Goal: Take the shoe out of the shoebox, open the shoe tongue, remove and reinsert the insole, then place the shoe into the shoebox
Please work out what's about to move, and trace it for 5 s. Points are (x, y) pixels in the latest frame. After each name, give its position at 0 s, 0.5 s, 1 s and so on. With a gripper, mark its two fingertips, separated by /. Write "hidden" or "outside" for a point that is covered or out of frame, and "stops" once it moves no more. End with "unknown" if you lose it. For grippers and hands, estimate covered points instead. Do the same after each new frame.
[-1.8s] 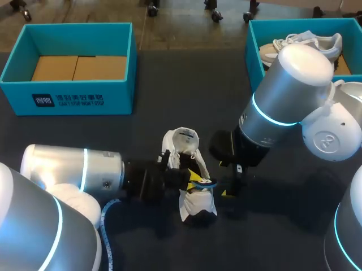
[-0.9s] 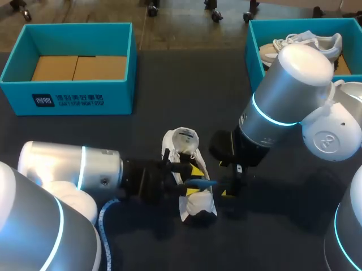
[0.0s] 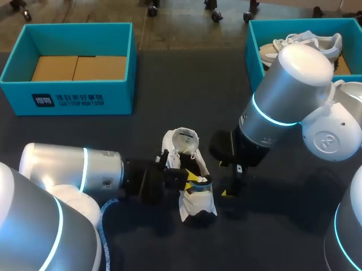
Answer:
robot's left gripper: (197, 180)/(197, 181) (199, 174)/(195, 187) (193, 174)/(188, 187) (183, 175)/(177, 187) (178, 168)/(169, 178) (180, 162)/(169, 170) (179, 156)/(166, 161) (174, 155)/(174, 155) (173, 160)/(172, 160) (181, 164)/(180, 164) (191, 179)/(190, 179)
robot's right gripper: (226, 195)/(223, 168) (226, 195)/(223, 168) (226, 195)/(223, 168) (234, 190)/(231, 163) (268, 177)/(264, 151) (279, 174)/(274, 148) (279, 174)/(274, 148) (280, 175)/(275, 148) (281, 172)/(278, 146) (298, 168)/(293, 142) (298, 168)/(293, 143)

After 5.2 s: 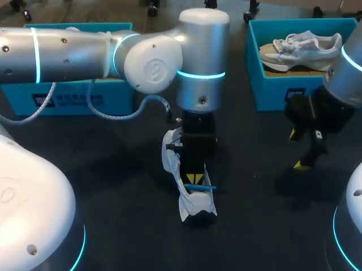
robot's left gripper: (194, 182)/(193, 182) (194, 190)/(194, 190) (192, 186)/(191, 186) (194, 184)/(194, 184) (192, 193)/(191, 193) (190, 178)/(190, 178) (190, 183)/(190, 183) (190, 196)/(190, 196) (188, 184)/(188, 184) (193, 184)/(193, 184) (195, 187)/(195, 187)

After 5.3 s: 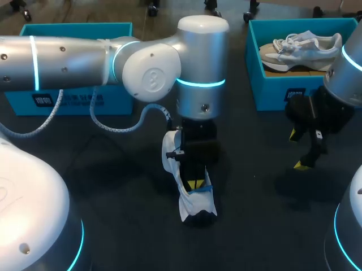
robot's left gripper: (195, 188)/(194, 188) (197, 200)/(196, 200) (191, 186)/(191, 186) (199, 184)/(198, 184) (199, 192)/(199, 192) (192, 202)/(192, 202) (190, 188)/(189, 188) (193, 196)/(193, 196) (192, 201)/(191, 201) (191, 186)/(190, 186) (196, 190)/(196, 190)

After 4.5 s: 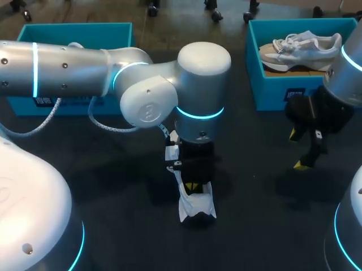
white sneaker: (192, 178) (192, 178) (192, 178) (192, 178) (192, 178) (192, 178) (192, 179) (192, 179) (192, 179) (196, 181) (199, 184)
robot's left gripper: (191, 186)/(190, 186) (196, 190)/(196, 190) (199, 199)/(198, 199) (199, 197)/(198, 197) (199, 197)/(198, 197) (197, 190)/(196, 190) (198, 203)/(197, 203) (190, 208)/(189, 208) (194, 197)/(193, 197) (203, 193)/(202, 193) (200, 208)/(199, 208)

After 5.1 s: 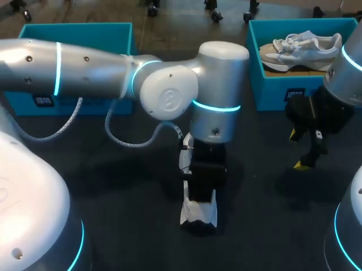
robot's left gripper: (199, 210)/(199, 210) (199, 215)/(199, 215) (201, 207)/(200, 207) (201, 203)/(200, 203) (197, 202)/(197, 202) (204, 195)/(203, 195) (198, 185)/(197, 185) (205, 185)/(193, 185) (216, 178)/(185, 178) (217, 171)/(186, 170) (216, 154)/(184, 155)

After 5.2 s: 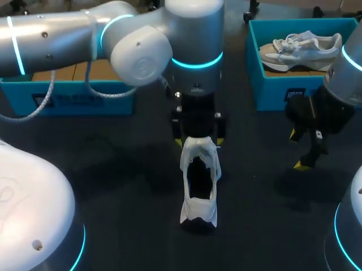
robot's left gripper: (216, 144)/(184, 145) (215, 135)/(197, 135) (206, 159)/(195, 158) (201, 161)/(190, 161) (208, 169)/(194, 169) (208, 157)/(175, 166) (214, 162)/(189, 181) (202, 171)/(193, 197) (197, 189)/(198, 219) (202, 202)/(203, 233) (200, 213)/(201, 232)

